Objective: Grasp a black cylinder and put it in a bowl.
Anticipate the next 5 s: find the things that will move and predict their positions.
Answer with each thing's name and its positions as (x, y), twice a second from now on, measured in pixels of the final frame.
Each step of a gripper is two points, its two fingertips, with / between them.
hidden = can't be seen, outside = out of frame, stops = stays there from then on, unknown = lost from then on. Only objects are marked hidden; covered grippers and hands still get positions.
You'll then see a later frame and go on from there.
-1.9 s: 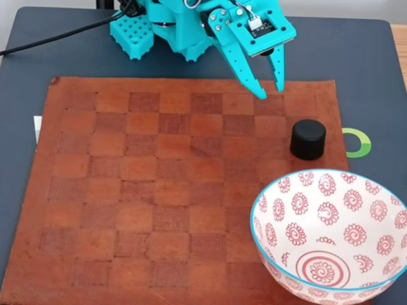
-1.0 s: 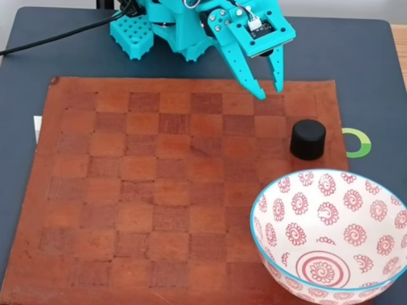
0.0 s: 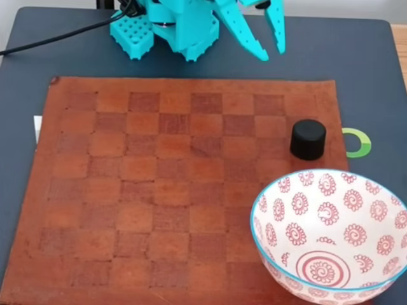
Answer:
black cylinder: (308, 139) (308, 139) (308, 139) (308, 139) (308, 139) (308, 139) (308, 139) (311, 134) (317, 122) (324, 110) (324, 119)
turquoise gripper: (266, 60)/(282, 53) (262, 63)/(278, 58) (282, 76)/(298, 72) (298, 93)/(314, 90) (281, 117)/(328, 105) (284, 135)/(333, 125) (283, 139)/(328, 129) (286, 136)/(327, 126) (293, 124)/(333, 115) (301, 112)/(340, 104) (300, 122)/(341, 114)

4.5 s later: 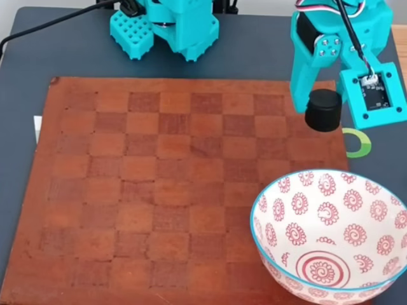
black cylinder: (324, 110) (324, 119) (325, 128) (332, 150) (330, 182) (342, 238) (342, 261) (340, 267) stops
turquoise gripper: (301, 112)/(340, 104) (300, 122)/(341, 114) (300, 132)/(343, 124) (306, 155)/(351, 147) (303, 186)/(348, 178) (293, 192)/(346, 183) (315, 177)/(342, 175) (315, 132)/(328, 133) (295, 71)/(307, 71) (279, 32)/(289, 32) (259, 56)/(268, 56)

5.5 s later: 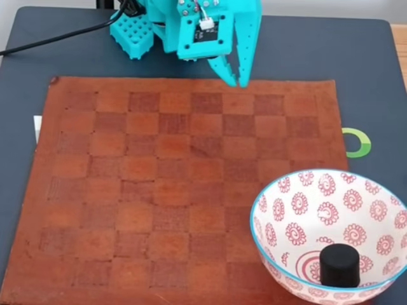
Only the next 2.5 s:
turquoise gripper: (233, 86)/(243, 86) (219, 91)/(228, 92) (206, 108)/(215, 109) (196, 120)/(205, 122) (196, 123)/(205, 125) (196, 125)/(205, 126)

